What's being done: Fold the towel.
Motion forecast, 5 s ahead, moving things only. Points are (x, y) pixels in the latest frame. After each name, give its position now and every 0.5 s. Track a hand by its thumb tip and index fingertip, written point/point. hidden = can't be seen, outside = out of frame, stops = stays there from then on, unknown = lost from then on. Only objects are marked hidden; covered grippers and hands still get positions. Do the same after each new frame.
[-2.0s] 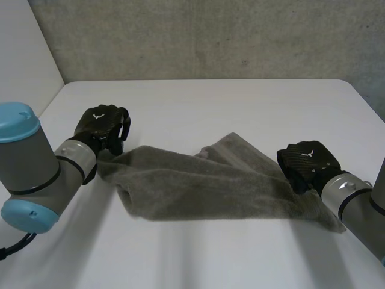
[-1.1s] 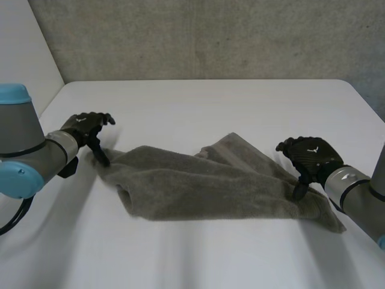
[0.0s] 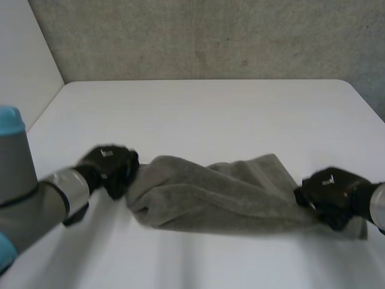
gray towel: (235, 198) (246, 214) (241, 213) (240, 213) (240, 213) (240, 213) (240, 213) (241, 210) (235, 178) (204, 75) (192, 126)
left robot hand: (117, 196)/(127, 185) (117, 228)/(127, 214) (113, 193)/(121, 179) (111, 179)/(118, 167) (111, 180)/(118, 168) (111, 181)/(119, 169) (111, 181)/(119, 169) (111, 179)/(118, 167) (102, 141)/(109, 129) (77, 36)/(85, 25) (112, 161)/(119, 146)
right robot hand: (334, 226)/(304, 205) (333, 214)/(284, 169) (287, 175)/(268, 144) (286, 178)/(273, 156) (287, 179)/(274, 157) (288, 177)/(275, 158) (287, 176)/(278, 162) (289, 168)/(278, 156) (295, 150)/(283, 140) outside (292, 140)/(280, 123)

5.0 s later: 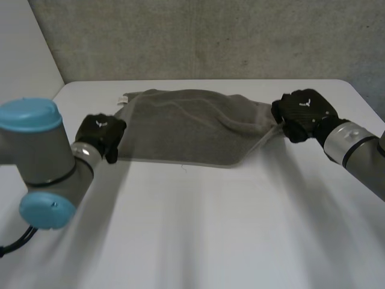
gray towel: (192, 126) (197, 129) (208, 134) (208, 136) (209, 137) (209, 137) (211, 137) (212, 138) (214, 135) (218, 143) (219, 150)
left robot hand: (112, 161)/(119, 146) (99, 155)/(106, 129) (102, 164)/(117, 132) (109, 172)/(125, 141) (110, 174)/(127, 144) (110, 176)/(128, 149) (116, 166)/(128, 152) (120, 164)/(129, 155) (113, 158)/(123, 151) (79, 144)/(90, 134) (69, 138)/(80, 118)
right robot hand: (292, 140)/(280, 123) (321, 157)/(308, 141) (359, 149)/(350, 134) (353, 154)/(344, 140) (352, 157)/(342, 143) (351, 158)/(342, 143) (351, 158)/(341, 144) (350, 159)/(340, 145) (354, 150)/(344, 135) (368, 132)/(355, 117) (365, 122)/(352, 102)

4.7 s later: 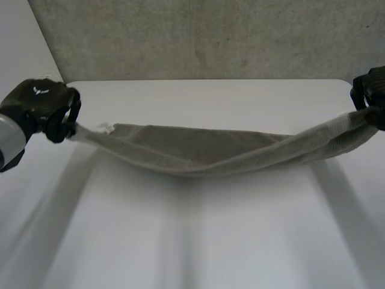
gray towel: (220, 149) (218, 151) (217, 154) (215, 157) (215, 157) (240, 161) (263, 167) (238, 167) (238, 166) (236, 165) (230, 166)
left robot hand: (60, 139)/(72, 126) (75, 137)/(85, 114) (90, 135)/(99, 101) (105, 134)/(113, 89) (108, 155)/(122, 102) (110, 169)/(126, 110) (109, 171)/(124, 112) (110, 173)/(125, 113) (115, 176)/(132, 116) (122, 171)/(138, 110) (126, 157)/(140, 93)
right robot hand: (374, 123)/(361, 110) (359, 121)/(347, 97) (344, 119)/(332, 84) (330, 117)/(318, 71) (331, 161)/(319, 130) (331, 188)/(320, 166) outside (225, 175)/(203, 141) (283, 182)/(260, 146) (274, 194)/(260, 172) (205, 194)/(192, 170)

